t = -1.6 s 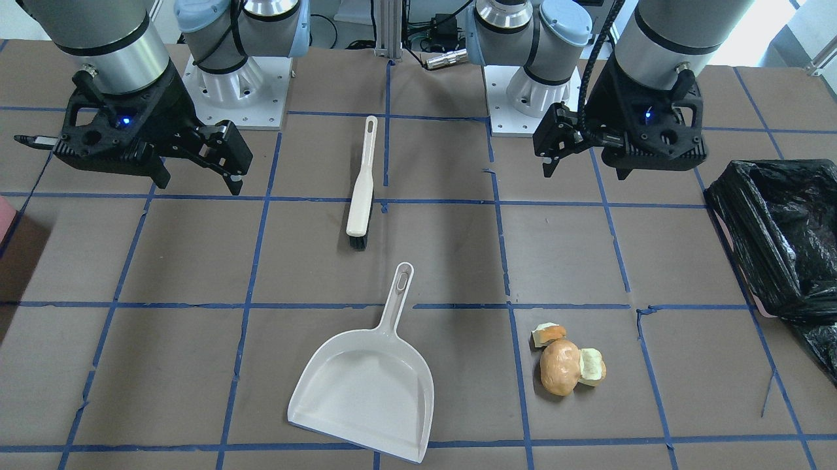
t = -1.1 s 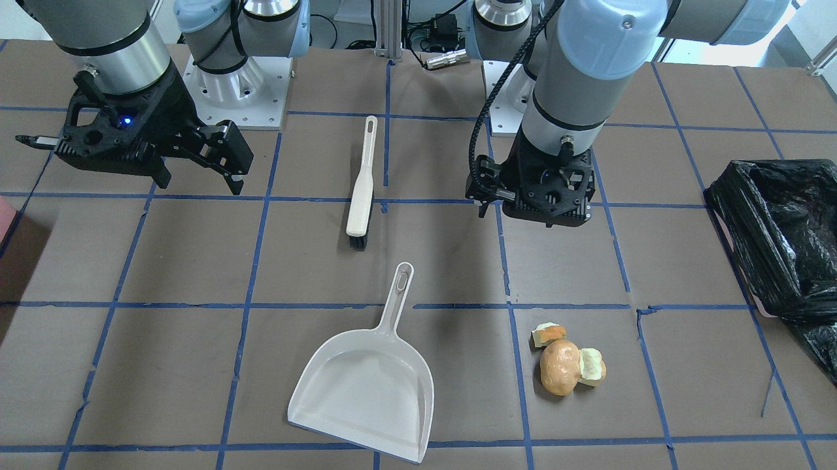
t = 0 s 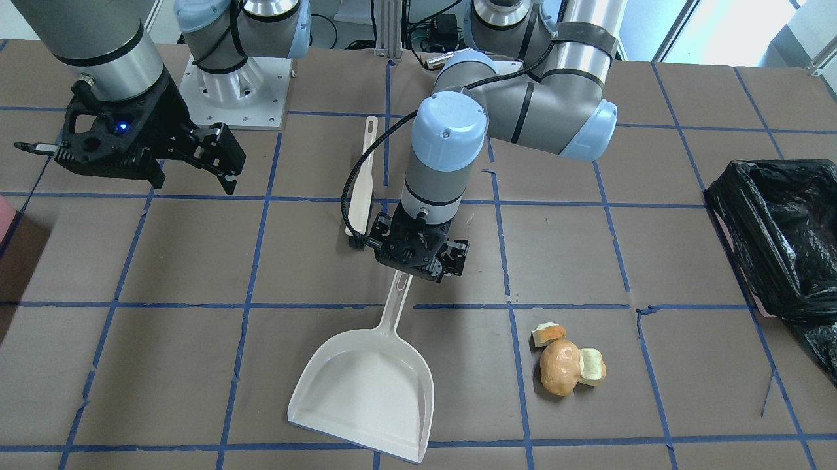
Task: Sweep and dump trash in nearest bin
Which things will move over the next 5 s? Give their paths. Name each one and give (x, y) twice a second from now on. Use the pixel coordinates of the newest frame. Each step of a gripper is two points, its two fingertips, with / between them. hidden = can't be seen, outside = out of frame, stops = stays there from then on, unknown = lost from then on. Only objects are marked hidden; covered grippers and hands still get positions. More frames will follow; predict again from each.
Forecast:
white dustpan: (369, 383) (369, 383) (369, 383) (369, 383) (363, 384) (355, 385) (393, 382) (442, 378) (498, 368) (551, 349) (599, 326)
robot's left gripper: (435, 277)/(386, 260) (418, 290)/(372, 272) (410, 290)/(369, 273) (408, 293)/(371, 277) (406, 293)/(377, 281) (399, 294)/(382, 287) (428, 301)/(410, 294) (493, 292)/(474, 283) (565, 280)/(547, 269) (638, 277)/(621, 264) (695, 272)/(680, 258)
robot's right gripper: (230, 189)/(164, 184) (209, 193)/(143, 187) (210, 191)/(144, 186) (211, 190)/(145, 185) (211, 190)/(146, 185) (212, 190)/(146, 184) (215, 187)/(148, 182) (248, 176)/(184, 173) (287, 166)/(227, 162) (317, 159)/(262, 154) (342, 158)/(291, 151)

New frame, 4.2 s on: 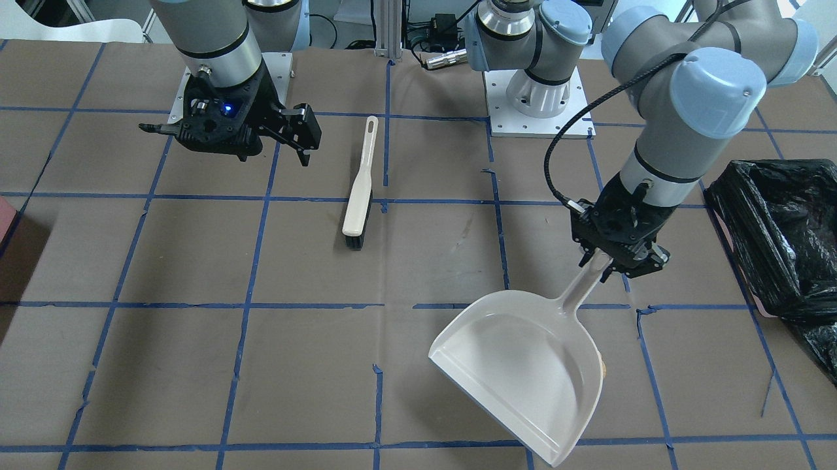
white dustpan: (526, 362) (574, 339) (622, 316) (658, 301) (666, 310) (672, 319) (668, 335) (659, 340) (650, 343) (646, 343) (643, 343)
robot's left gripper: (599, 278)/(582, 266) (667, 276)/(651, 262) (723, 265)/(708, 250) (761, 264)/(749, 247) (773, 292)/(765, 275) (782, 311)/(774, 293) (776, 326)/(768, 308) (758, 331)/(750, 314) (749, 334)/(742, 317) (744, 336)/(737, 319) (741, 336)/(734, 319)
robot's right gripper: (304, 163)/(247, 158) (326, 157)/(271, 151) (359, 159)/(310, 151) (370, 146)/(326, 137) (369, 135)/(328, 125) (379, 139)/(339, 128) (380, 146)/(341, 136) (381, 151)/(342, 141) (387, 156)/(349, 145) stops

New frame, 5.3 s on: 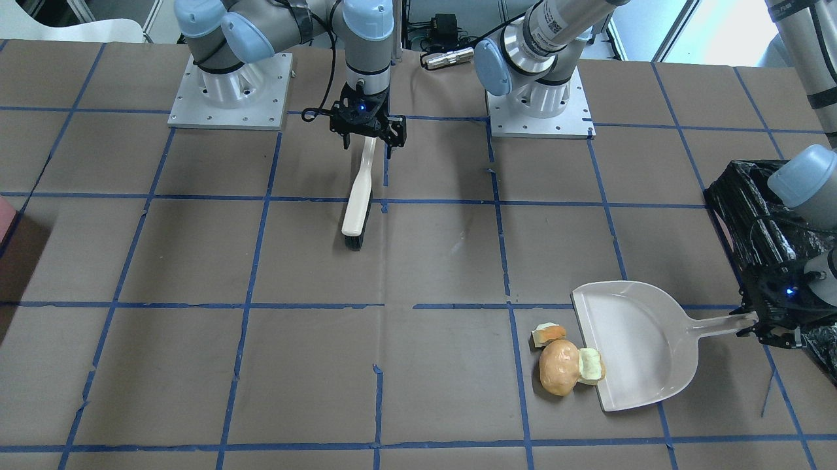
white hand brush with black bristles: (361, 191) (361, 191) (361, 191) (361, 191) (361, 194) (372, 198) (407, 227) (445, 274) (473, 299) (496, 312) (519, 325)
robot's right gripper: (388, 158)/(349, 149) (385, 159)/(346, 149) (383, 159)/(349, 150) (380, 158)/(354, 152) (375, 159)/(364, 156) (391, 162)/(379, 161) (411, 181)/(398, 181) (442, 220)/(428, 220) (473, 263)/(459, 264) (494, 284)/(481, 286) (506, 288)/(493, 290)

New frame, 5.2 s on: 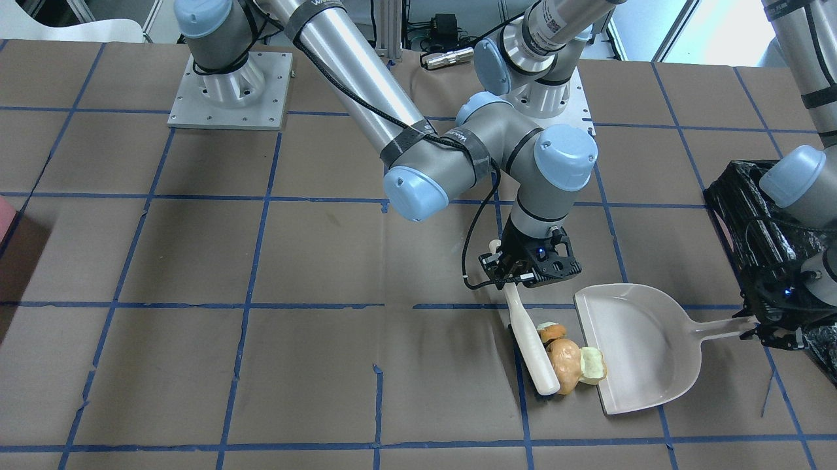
white hand brush with black bristles: (527, 330) (555, 323) (583, 317) (591, 317) (580, 324) (570, 331) (568, 326) (573, 311) (579, 296) (590, 288) (600, 281)
brown potato: (564, 366) (588, 358) (612, 350) (620, 345) (615, 342) (610, 339) (610, 337) (615, 335) (619, 333) (620, 329) (621, 325)
bread piece with orange crust: (549, 333) (564, 330) (578, 328) (583, 329) (581, 334) (579, 340) (578, 342) (578, 341) (578, 341) stops
pale yellow bread chunk: (592, 366) (614, 365) (636, 364) (644, 363) (641, 360) stops
robot's right gripper: (511, 285)/(499, 288) (530, 277)/(518, 280) (567, 265)/(554, 269) (592, 253)/(578, 256) (593, 252)/(579, 255) (577, 266)/(562, 268) (540, 276)/(525, 278) (548, 258)/(535, 261) (567, 249)/(554, 251) (600, 237)/(585, 238) (606, 226)/(592, 227)

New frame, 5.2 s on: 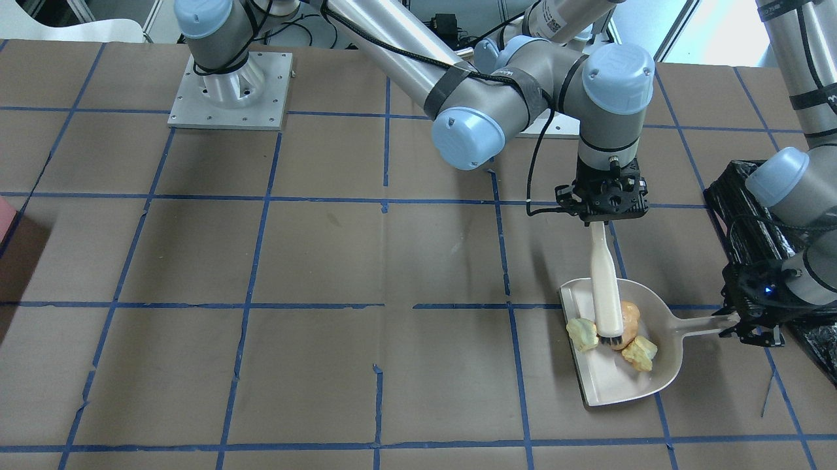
white dustpan: (626, 338) (625, 338) (628, 336) (670, 309) (713, 282) (752, 234) (790, 176) (811, 159) (826, 159) (830, 168) (832, 179)
white hand brush with black bristles: (604, 278) (552, 293) (501, 304) (463, 272) (425, 239) (404, 221) (393, 210) (385, 208) (378, 209) (381, 210) (386, 211)
brown potato: (621, 324) (618, 324) (618, 322) (659, 289) (700, 255) (740, 208) (778, 153) (805, 138) (829, 139) (832, 151) (829, 165)
bread piece with orange crust: (582, 334) (581, 336) (585, 335) (631, 309) (677, 284) (726, 240) (776, 186) (806, 173) (828, 176) (833, 185) (834, 196)
pale yellow bread chunk: (640, 354) (640, 353) (643, 350) (687, 321) (731, 291) (773, 242) (815, 182) hidden hidden hidden hidden
robot's left gripper: (720, 335)/(714, 319) (713, 337)/(707, 320) (715, 330)/(707, 314) (733, 311)/(723, 295) (774, 274)/(761, 260) (823, 201)/(807, 188) outside/(836, 126) outside outside outside outside
robot's right gripper: (603, 223)/(588, 225) (561, 247)/(546, 247) (504, 248)/(490, 248) (465, 218)/(451, 217) (428, 181)/(415, 180) (412, 171)/(399, 170) (397, 163)/(384, 162) (390, 165)/(377, 164) (382, 165)/(369, 165) (386, 166)/(373, 166) (390, 170)/(377, 169)

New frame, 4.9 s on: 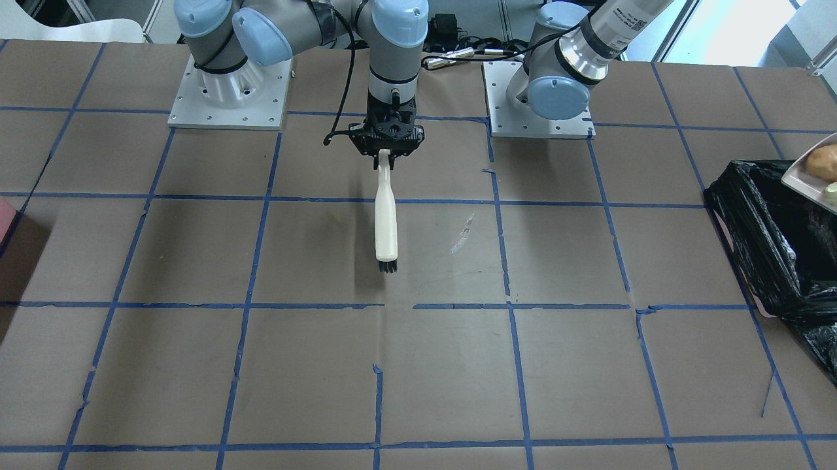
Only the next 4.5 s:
white dustpan: (832, 178) (831, 184) (830, 190) (829, 185) (827, 177) (825, 169) (805, 196) (770, 252) (718, 309) (655, 350)
white hand brush with black bristles: (386, 211) (387, 211) (388, 211) (388, 211) (388, 211) (388, 211) (387, 212) (386, 213) (380, 216) (370, 219)
brown potato: (830, 163) (822, 172) (812, 183) (776, 210) (774, 205) (772, 201) (771, 198) (771, 198) (770, 198) hidden
bread piece with orange crust: (834, 195) (831, 201) (825, 211) (787, 243) hidden hidden hidden hidden hidden hidden
robot's left gripper: outside outside outside outside outside outside outside outside (826, 256)/(808, 240) (727, 301)/(709, 285)
robot's right gripper: (389, 169)/(376, 169) (394, 169)/(381, 169) (393, 169)/(380, 169) (392, 169)/(379, 169) (392, 169)/(379, 169) (392, 169)/(379, 169) (392, 170)/(379, 169) (391, 170)/(379, 169) (385, 172)/(373, 172) (364, 181)/(350, 180)

